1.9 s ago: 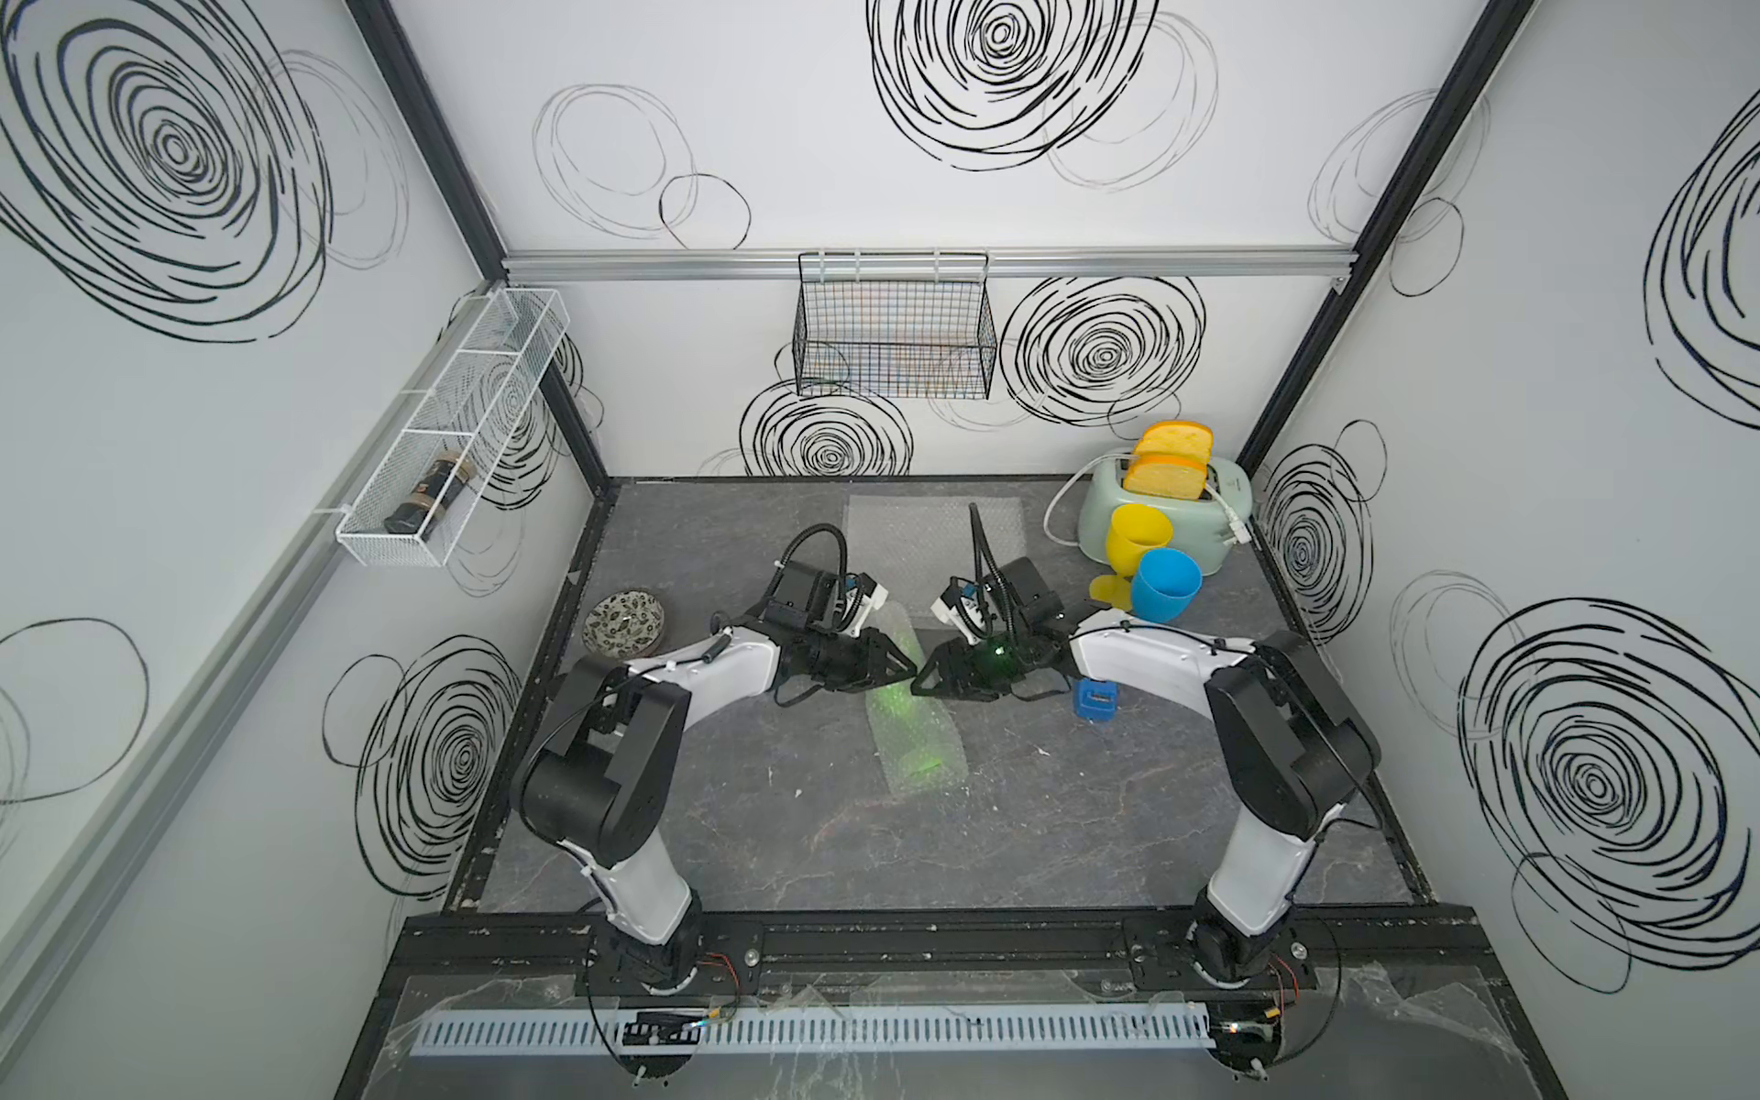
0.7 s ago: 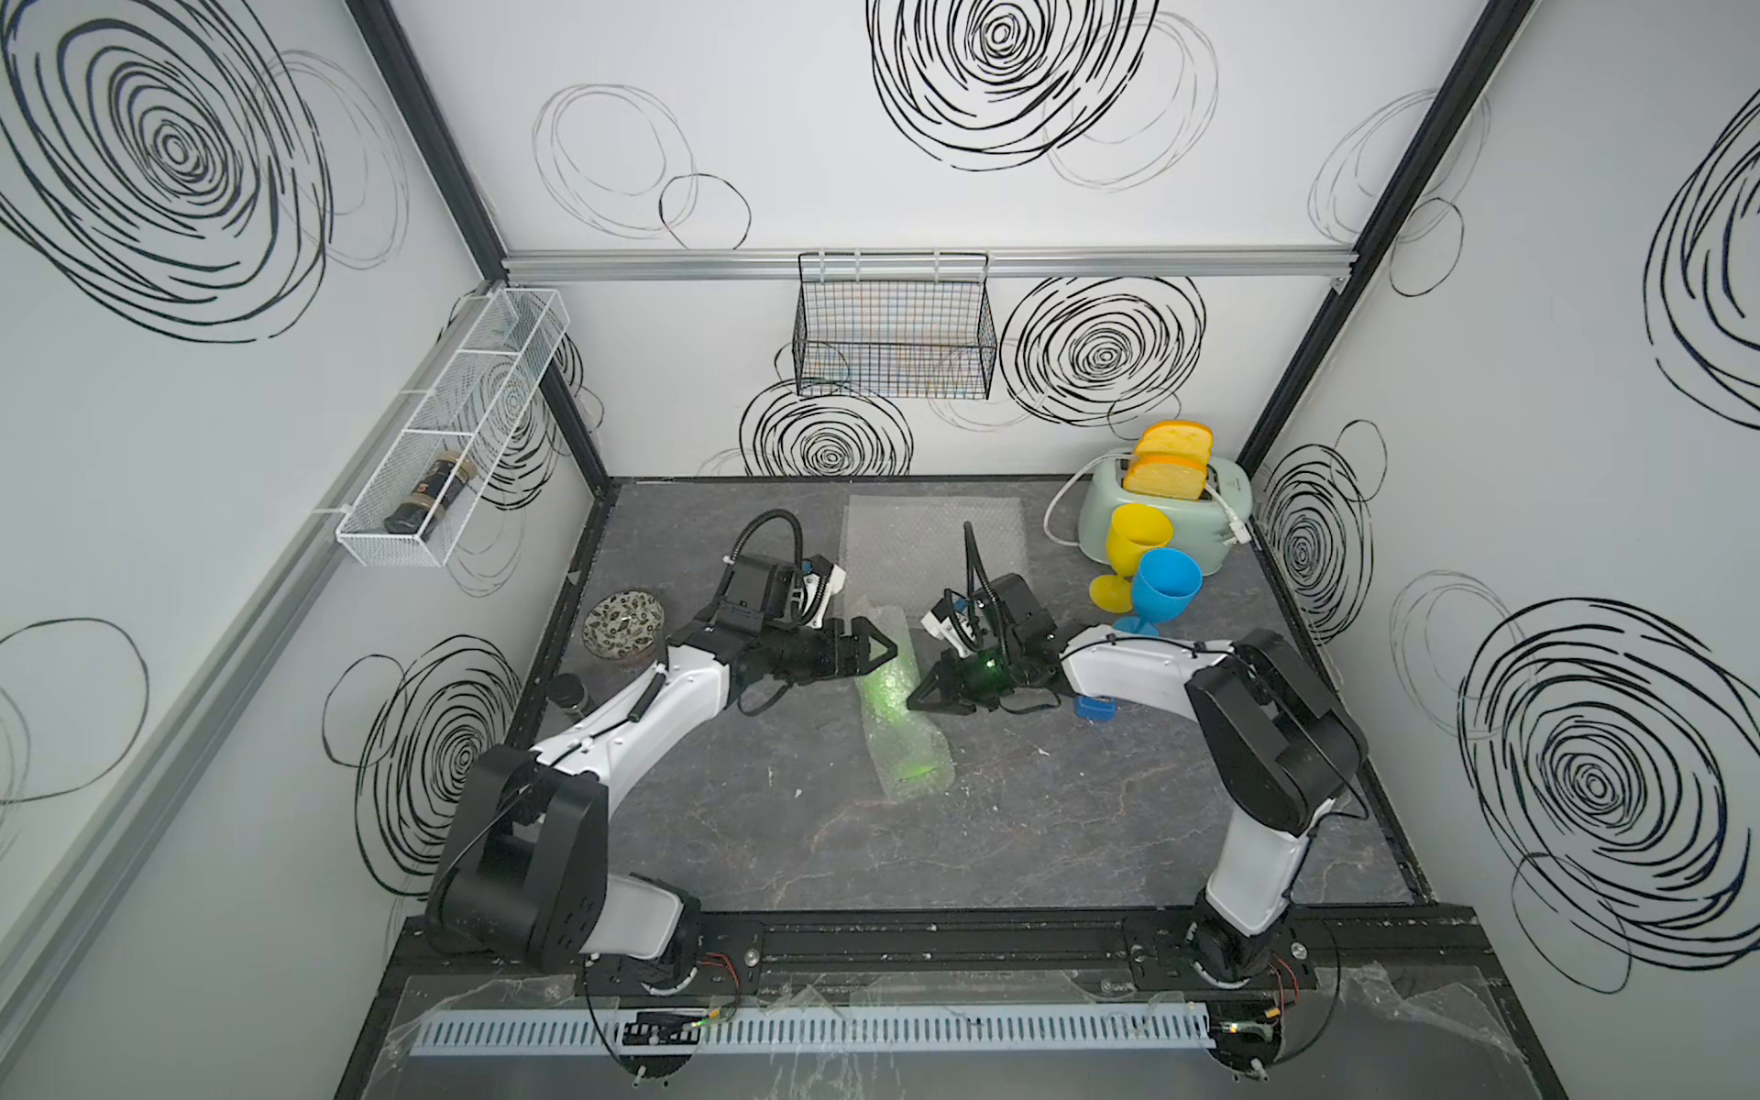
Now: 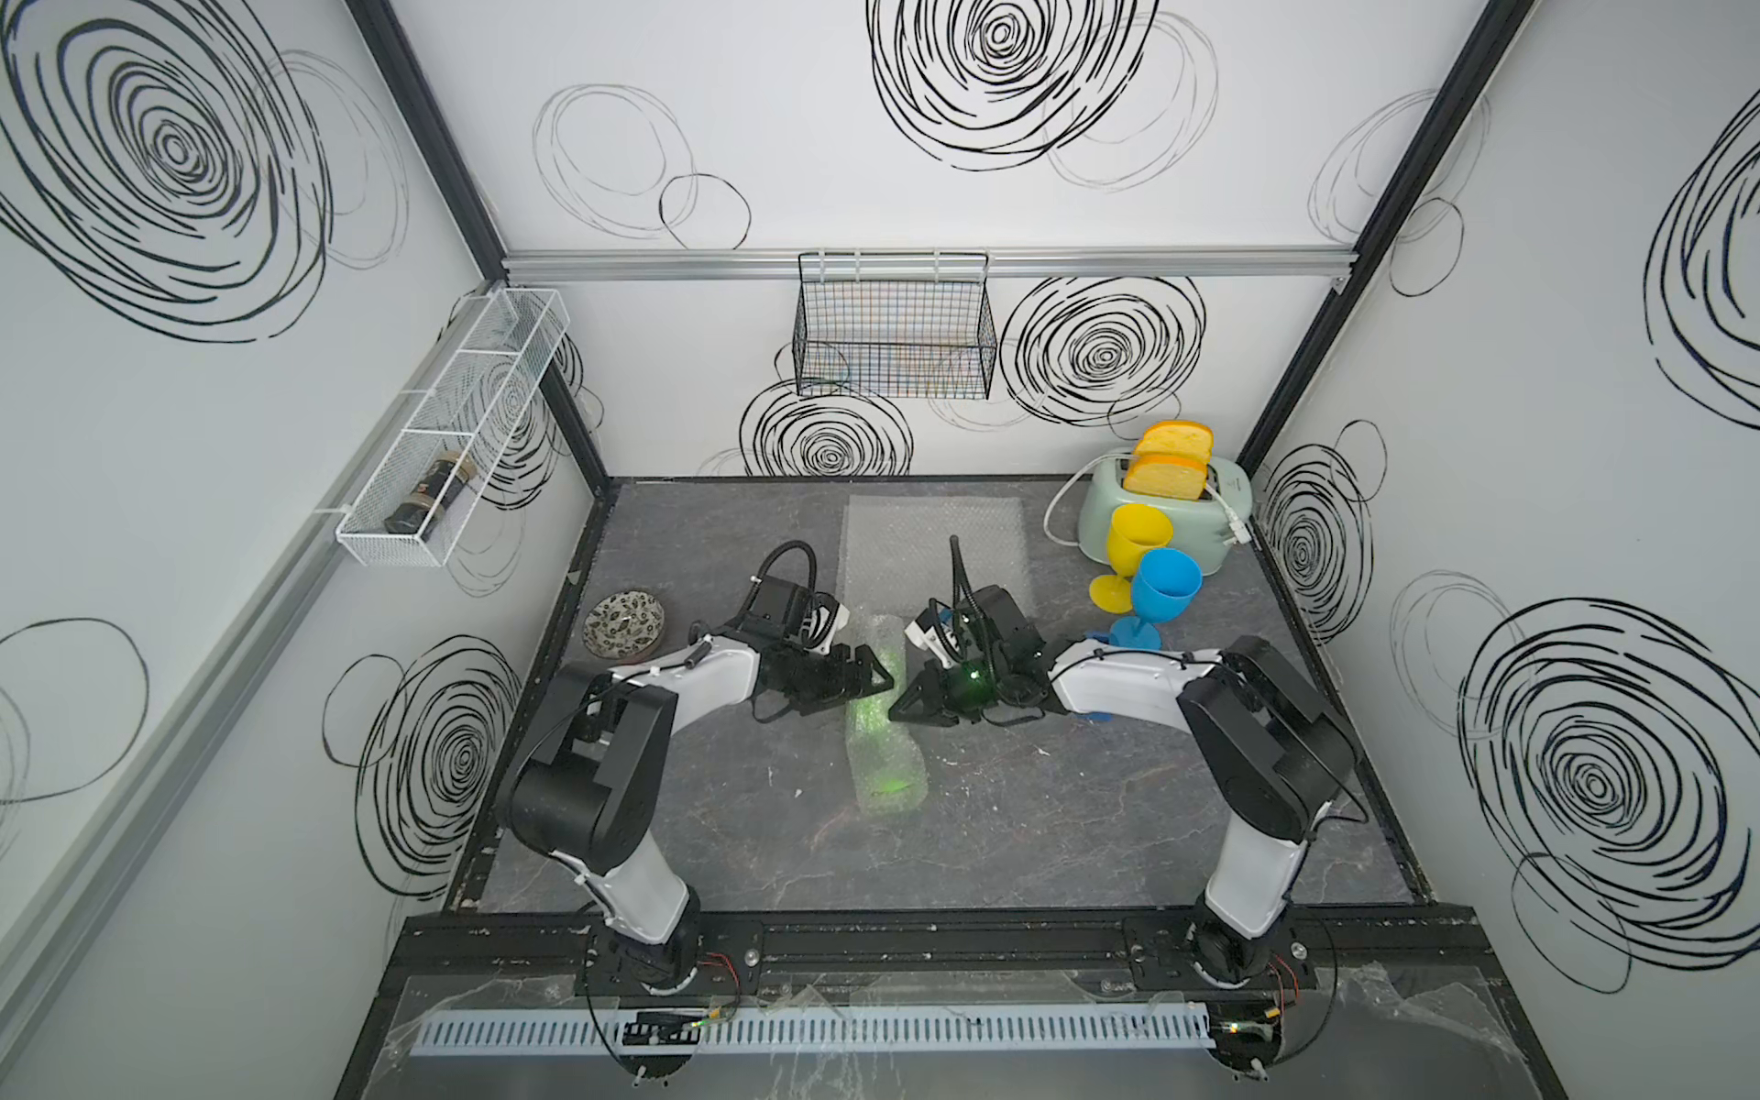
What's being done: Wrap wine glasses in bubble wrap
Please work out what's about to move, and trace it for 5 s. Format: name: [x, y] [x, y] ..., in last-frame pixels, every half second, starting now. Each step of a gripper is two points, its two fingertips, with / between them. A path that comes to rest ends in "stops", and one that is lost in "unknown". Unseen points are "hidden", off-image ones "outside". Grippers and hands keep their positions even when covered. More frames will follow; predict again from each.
robot's left gripper: [851, 695]/[891, 681] [856, 693]/[889, 681] [870, 687]/[902, 681] [888, 684]/[917, 684] [892, 686]/[924, 691] [893, 686]/[924, 691] [890, 690]/[924, 695] [889, 697]/[924, 701] [898, 706]/[931, 713] stops
robot's right gripper: [890, 717]/[892, 717] [889, 720]/[900, 723] [1027, 644]/[1051, 656] [1098, 679]/[1118, 698] [1072, 683]/[1090, 698] [952, 693]/[970, 702] [934, 690]/[950, 699] [924, 688]/[941, 697] [952, 679]/[972, 688] [1086, 654]/[1107, 670] [1093, 667]/[1112, 682]

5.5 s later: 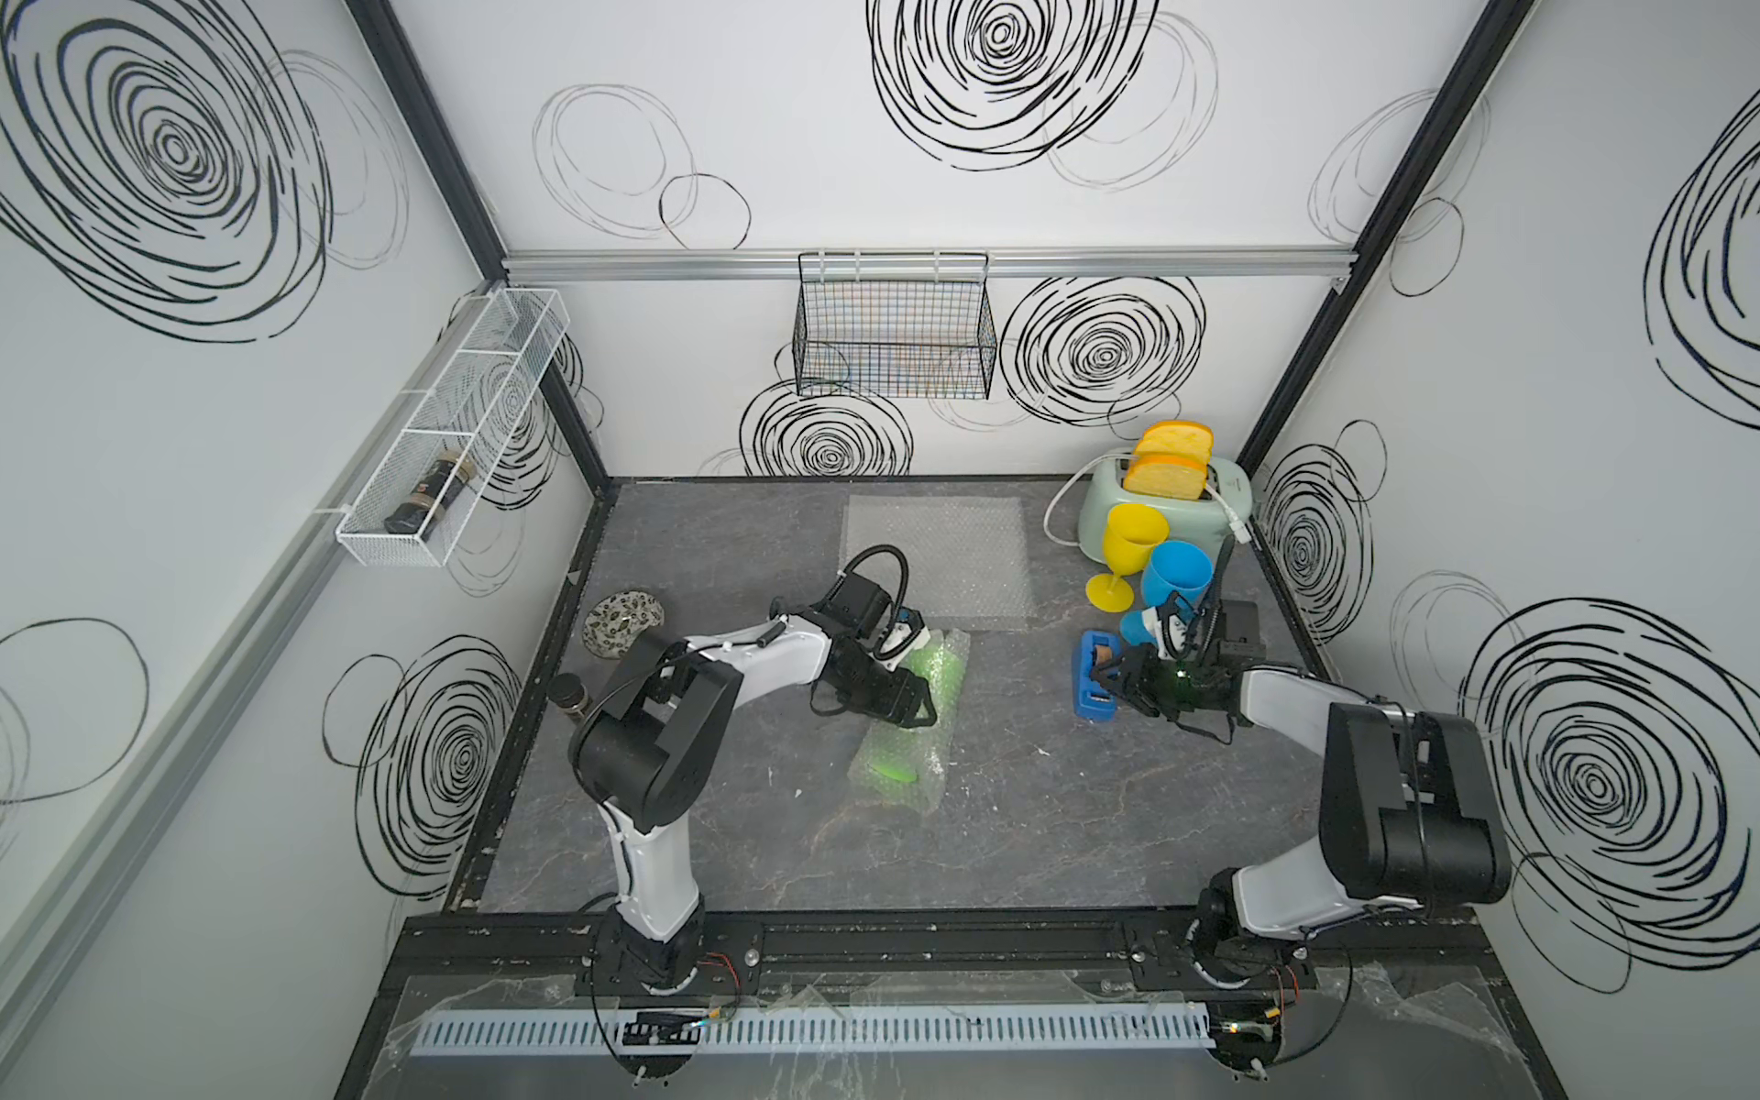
robot's right gripper: [1090, 674]/[1102, 685] [1090, 680]/[1092, 681] [1091, 691]/[1092, 692] [1096, 696]/[1096, 697] [1096, 690]/[1096, 691] [1099, 678]/[1100, 680] [1100, 669]/[1100, 671] [1100, 670]/[1101, 672] [1099, 665]/[1099, 667] [1097, 667]/[1098, 669] [1077, 734]/[1077, 735]

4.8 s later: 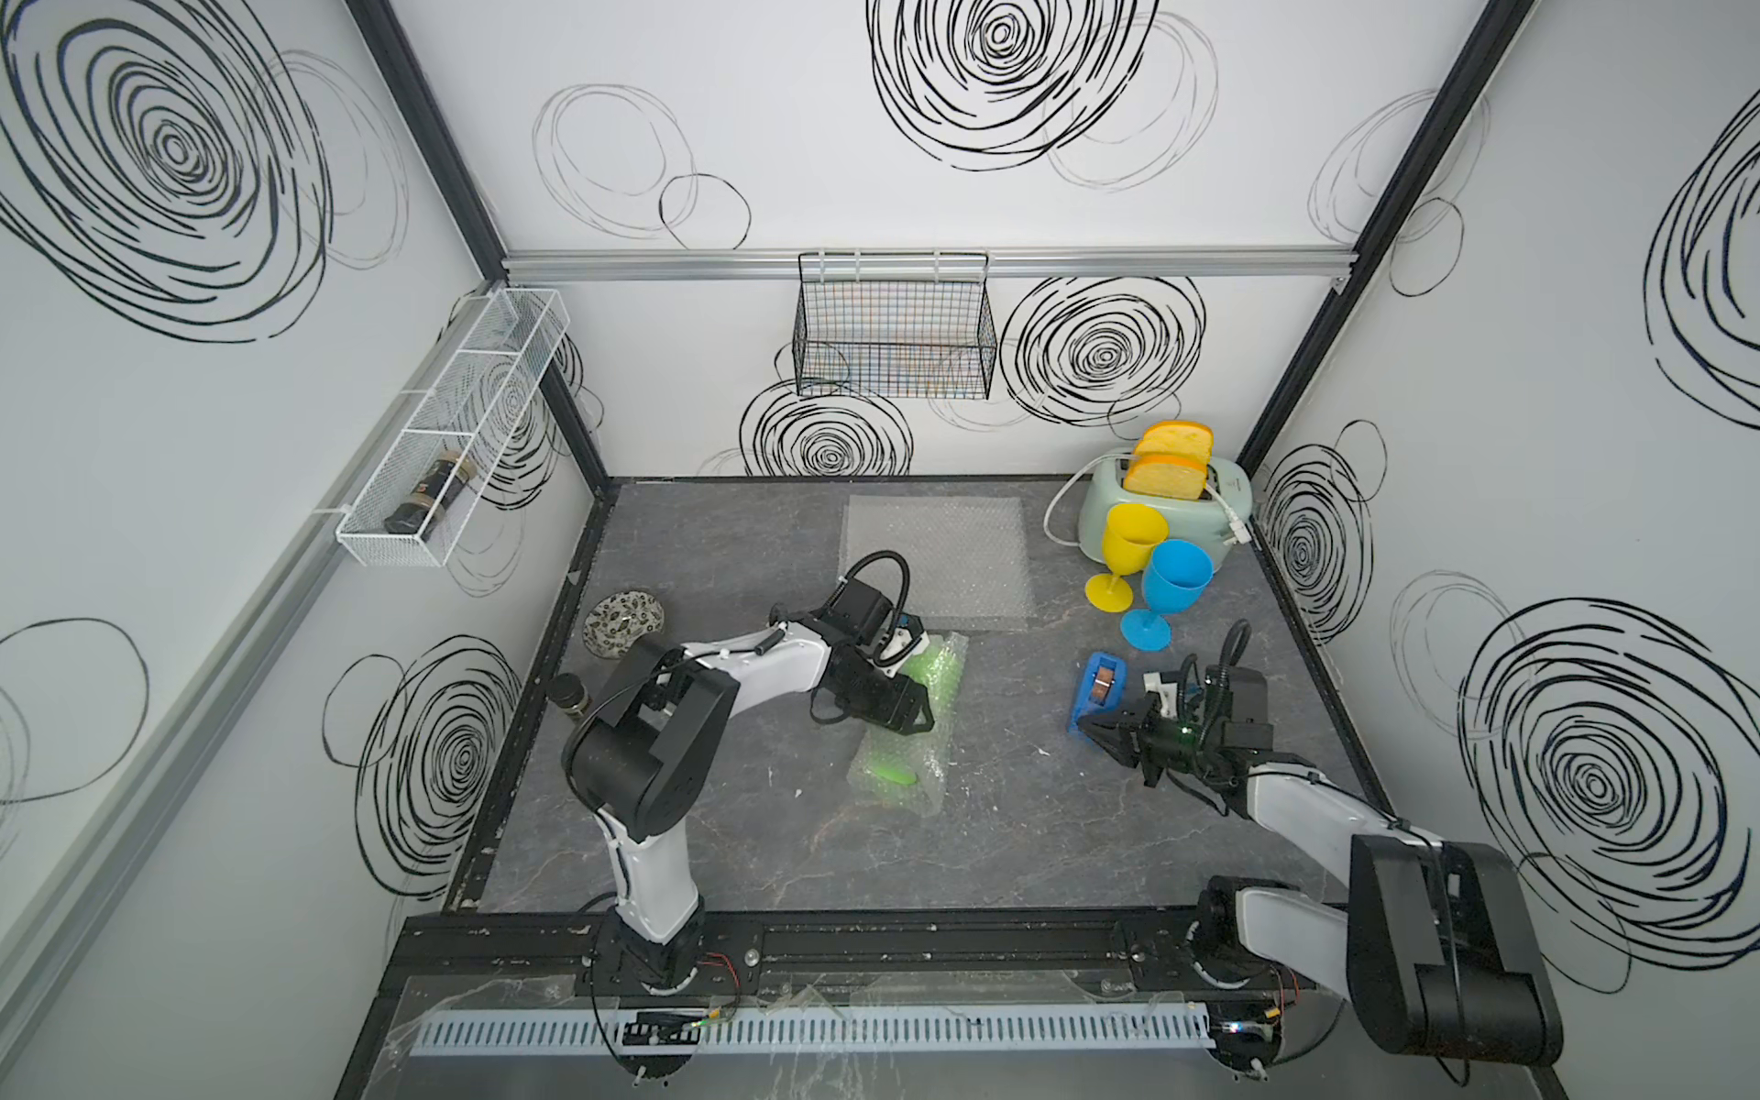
robot's right gripper: [1079, 720]/[1079, 722] [1078, 737]/[1078, 738] [1070, 752]/[1071, 753] [986, 668]/[987, 668] [941, 680]/[942, 679] [935, 680]/[936, 679] [929, 675]/[942, 670] [928, 674]/[949, 666] [944, 669]/[955, 664] [936, 687]/[937, 687] [959, 688]/[973, 686]

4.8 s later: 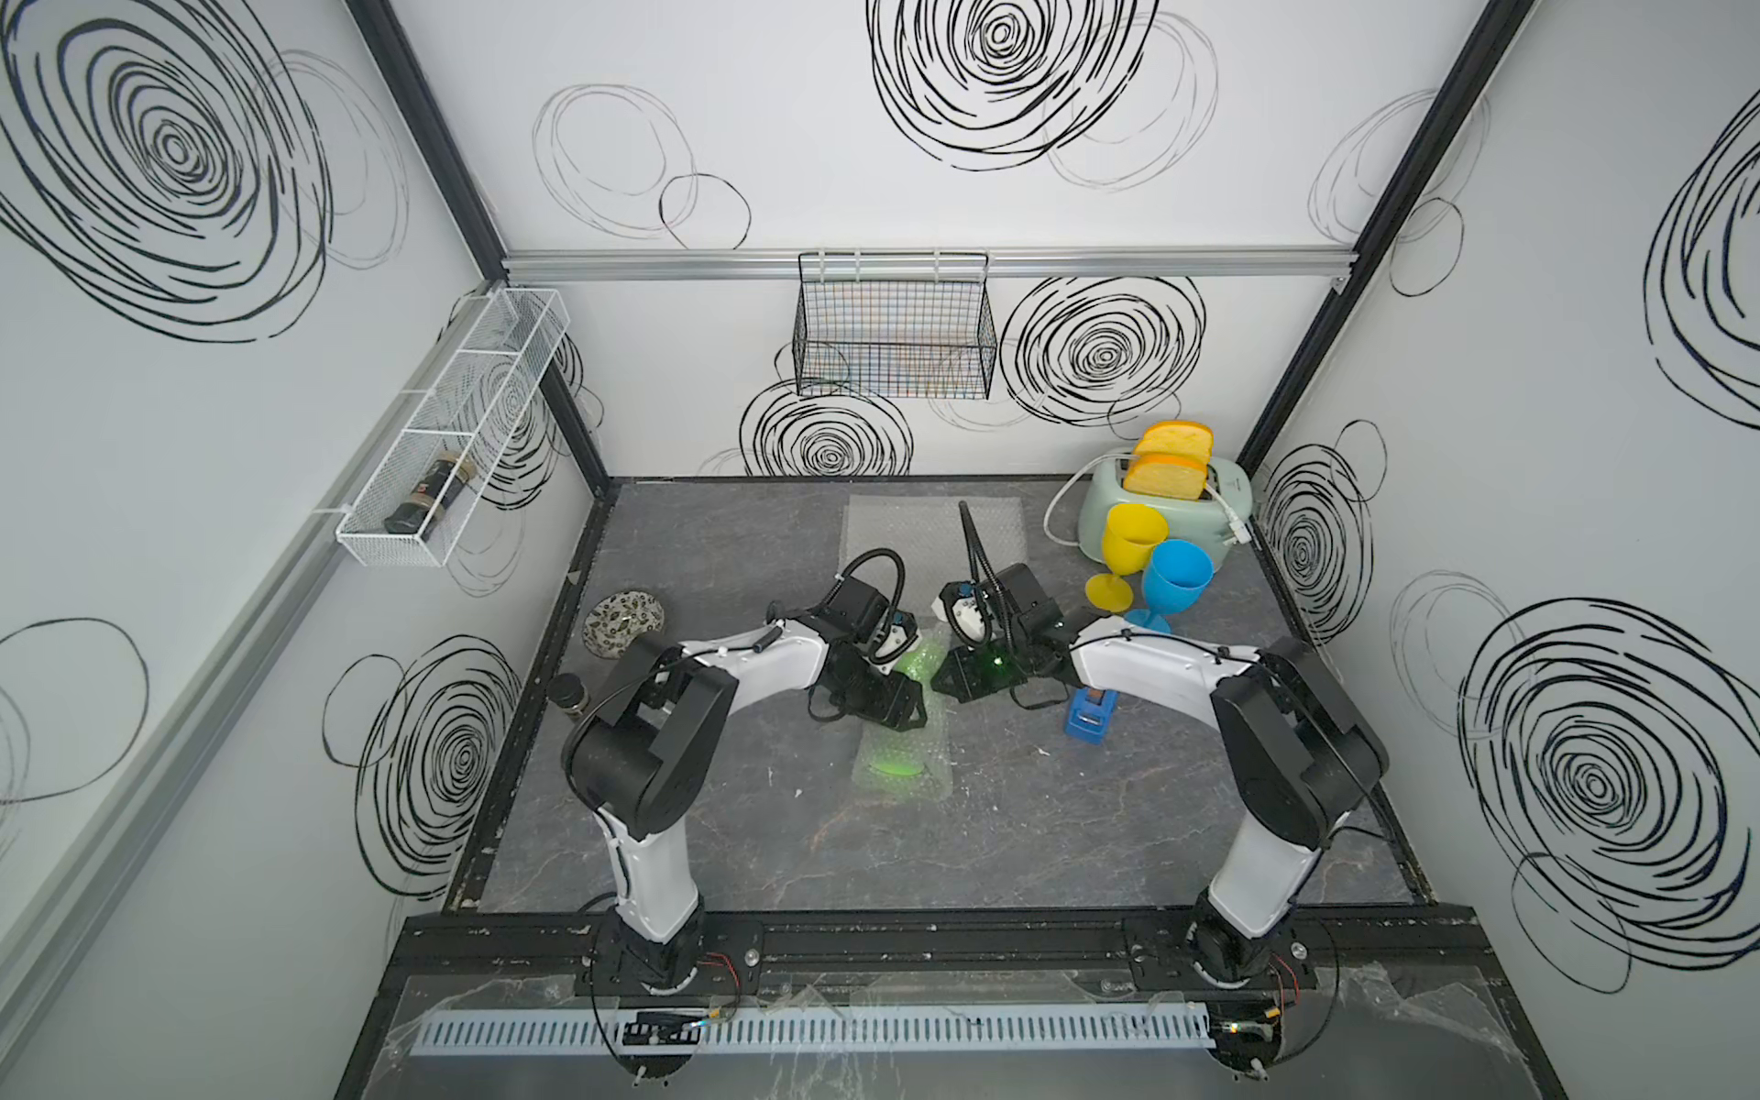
green wine glass: [905, 712] [903, 712] [902, 712] [904, 711] [898, 684] [883, 652] [877, 663] [882, 679] [883, 684] stops
bubble wrap sheet: [905, 715] [903, 714] [902, 712] [903, 708] [898, 683] [885, 649] [880, 668] [885, 684] stops
robot's left gripper: [892, 711]/[926, 722] [878, 691]/[926, 701] [884, 675]/[930, 675] [891, 670]/[933, 665] [894, 651]/[929, 649] [869, 602]/[900, 626] [863, 631]/[888, 674] [871, 654]/[897, 702] [871, 654]/[900, 707] [865, 639]/[899, 703] [847, 612]/[879, 665]
robot's right gripper: [935, 684]/[939, 683] [970, 676]/[994, 674] [964, 685]/[995, 686] [956, 695]/[985, 698] [971, 671]/[999, 673] [996, 633]/[1021, 632] [957, 647]/[982, 646] [929, 656]/[953, 650] [913, 656]/[935, 648] [900, 666]/[917, 659] [904, 657]/[915, 653]

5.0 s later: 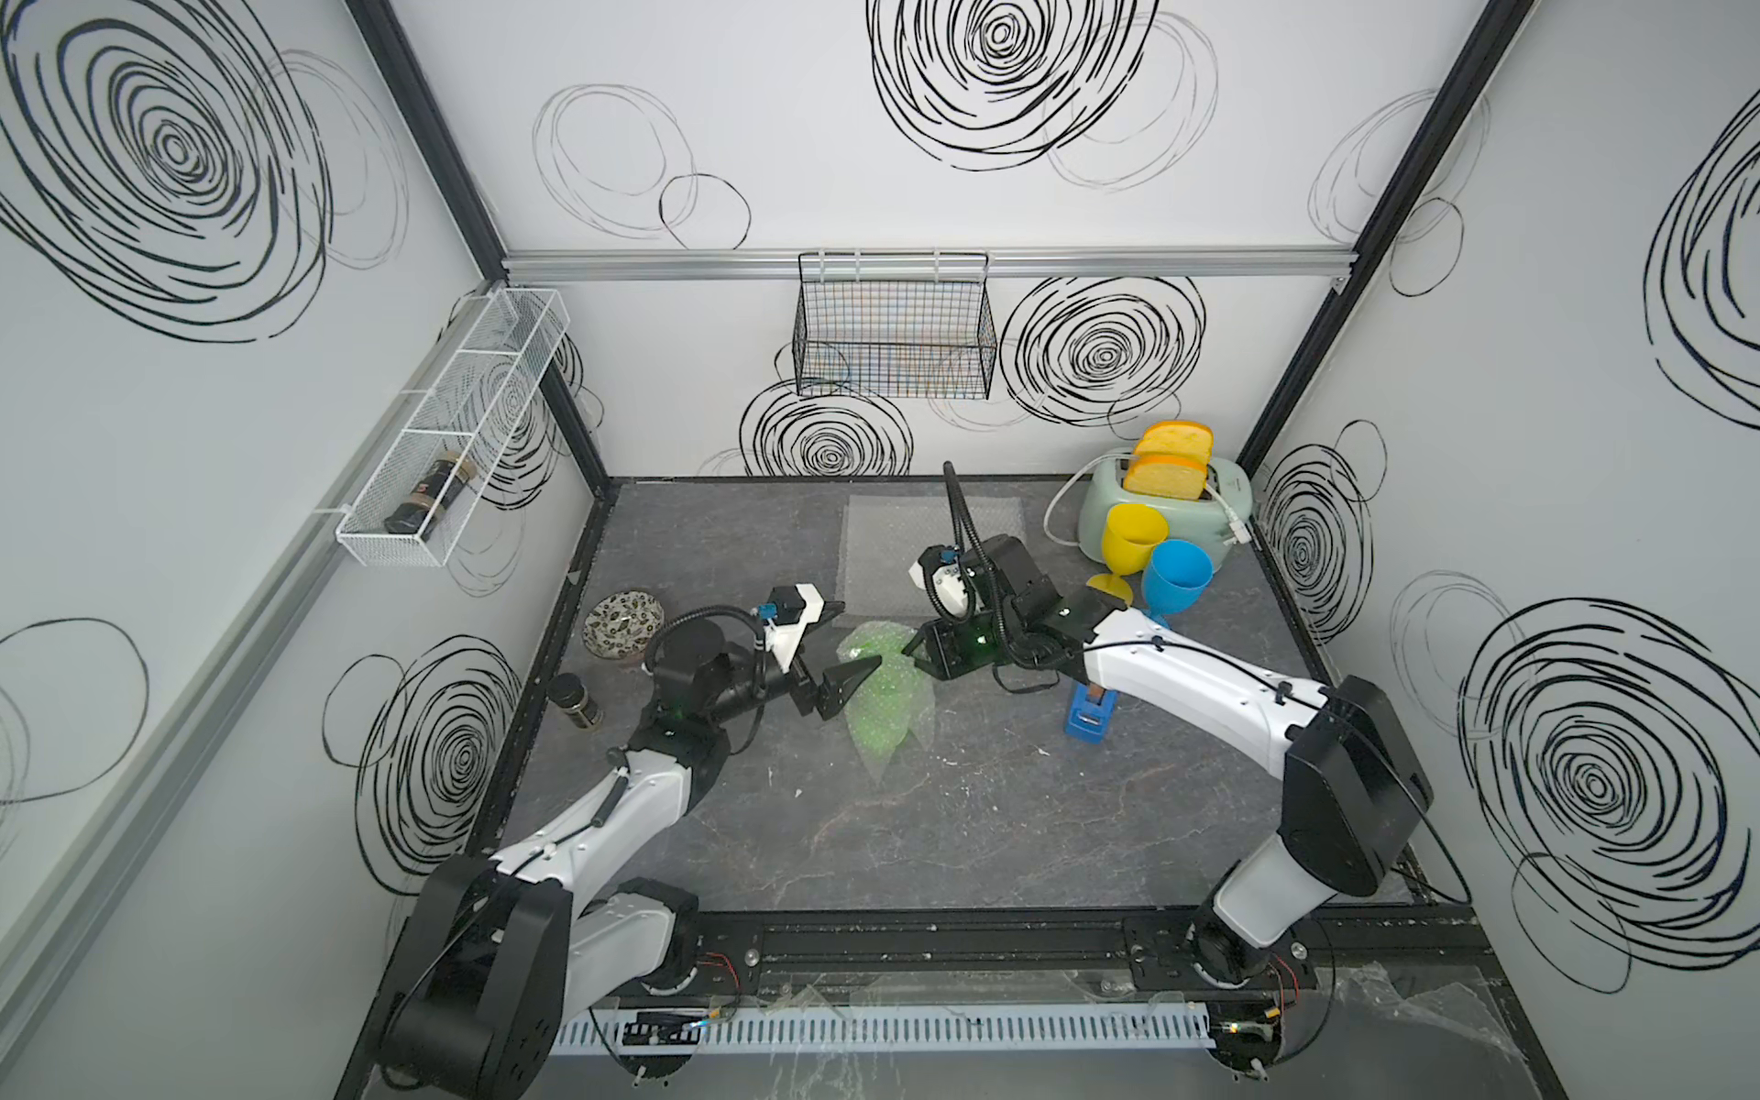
green wine glass: [883, 696] [886, 697] [888, 698] [891, 698] [889, 700] [885, 701] [884, 703] [886, 702] [857, 678] [789, 614] [726, 550]
bubble wrap sheet: [885, 696] [888, 696] [891, 696] [894, 696] [890, 700] [885, 701] [884, 703] [883, 701] [850, 680] [781, 620] [718, 555]
robot's left gripper: [847, 612]/[879, 664] [883, 660]/[885, 664] [889, 656]/[890, 656] [891, 654]/[891, 655] [887, 648]/[901, 669] [828, 612]/[868, 637] [848, 655]/[879, 664] [867, 651]/[877, 655] [849, 657]/[851, 657] [740, 558]/[742, 558] [697, 523]/[699, 524]
robot's right gripper: [904, 657]/[915, 653] [901, 661]/[913, 657] [895, 663]/[920, 655] [904, 651]/[936, 644] [907, 668]/[922, 665] [904, 664]/[917, 662] [901, 666]/[914, 664] [897, 664]/[910, 661] [902, 645]/[934, 639] [991, 609]/[1026, 606] [991, 629]/[1027, 628]

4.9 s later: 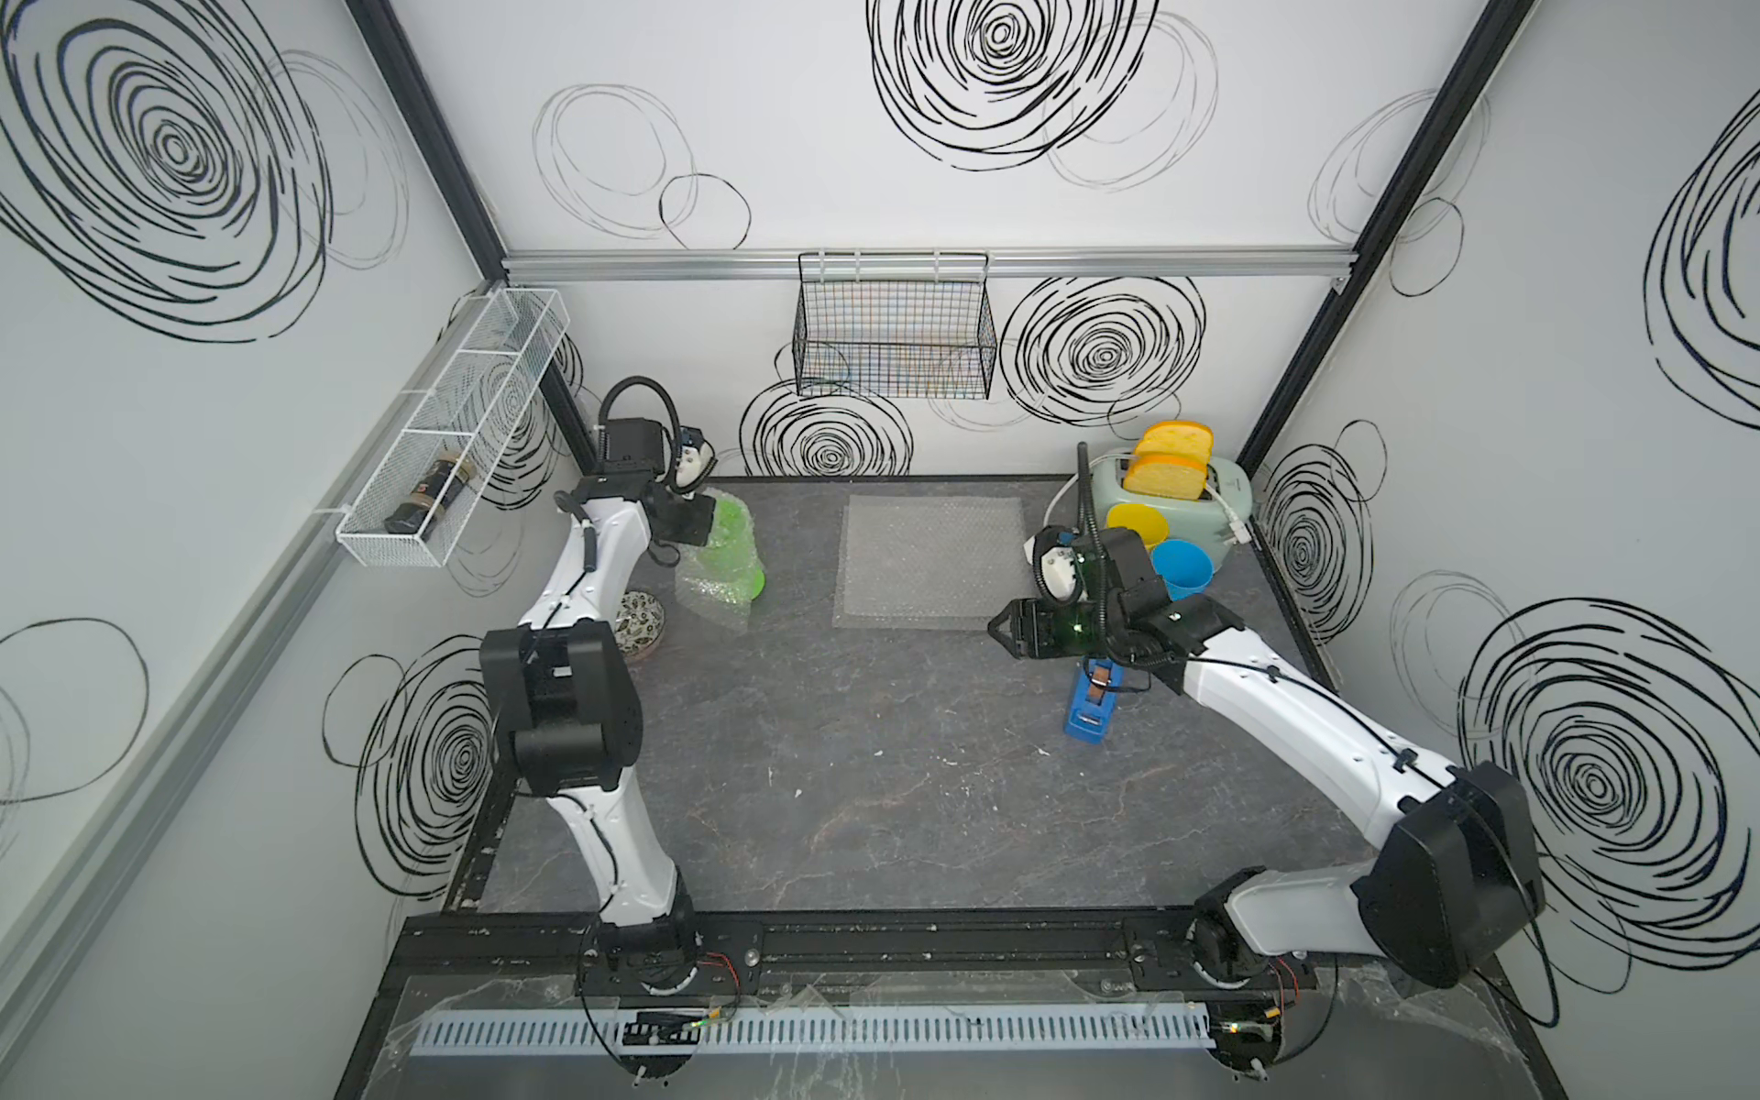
bubble wrap sheet: [932, 561] [932, 561] [932, 561] [932, 561] [932, 561] [932, 561] [932, 581] [928, 696] [911, 719] stops
robot's left gripper: [696, 517]/[697, 517] [677, 516]/[713, 524] [641, 451]/[709, 464] [721, 551]/[785, 572] [752, 588]/[809, 608] [757, 585]/[814, 607] [759, 585]/[816, 609] [796, 601]/[848, 642] [811, 674]/[845, 729] [803, 663]/[833, 718] [827, 650]/[865, 707]
robot's right gripper: [991, 627]/[1027, 625] [986, 622]/[1023, 622] [1001, 604]/[1038, 604] [1009, 597]/[1042, 598] [1017, 605]/[1031, 605] [1019, 605]/[1029, 605] [1007, 604]/[1010, 604] [1023, 774]/[1026, 773] [1004, 776]/[1019, 778] [1041, 641]/[1076, 644] [1125, 560]/[1163, 563]

